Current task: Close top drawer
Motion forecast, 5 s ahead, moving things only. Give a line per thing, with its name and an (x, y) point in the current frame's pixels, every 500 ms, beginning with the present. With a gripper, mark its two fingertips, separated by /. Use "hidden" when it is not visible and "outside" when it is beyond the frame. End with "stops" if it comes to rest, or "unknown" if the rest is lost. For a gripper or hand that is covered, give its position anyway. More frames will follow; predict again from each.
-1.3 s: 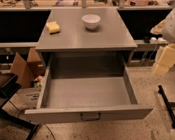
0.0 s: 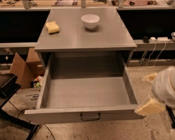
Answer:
grey drawer with black handle: (89, 87) (89, 87) (89, 87) (89, 87) (89, 87) (89, 87) (89, 85) (88, 82) (88, 79) (88, 76) (87, 73)
robot gripper with yellow fingers: (142, 79)/(135, 112) (132, 109)/(129, 126) (122, 138)/(123, 139) (119, 139)/(119, 139) (111, 135)/(111, 139) (105, 125)/(104, 128) (102, 119)/(100, 124) (98, 113)/(98, 116) (98, 104)/(98, 106) (98, 96)/(97, 99) (97, 91)/(97, 93)

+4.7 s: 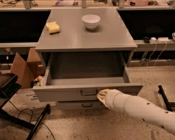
grey drawer with black handle: (88, 75) (87, 72) (87, 70) (87, 68) (87, 66) (87, 65) (87, 63) stops
robot gripper with yellow fingers: (97, 94)/(97, 96) (96, 89)/(96, 91) (94, 85)/(93, 87) (92, 83)/(91, 85) (88, 80)/(88, 82) (85, 76)/(85, 78) (86, 74)/(85, 75) (82, 70)/(81, 72) (83, 70)/(82, 72) (84, 71)/(81, 79) (93, 86)/(90, 94)

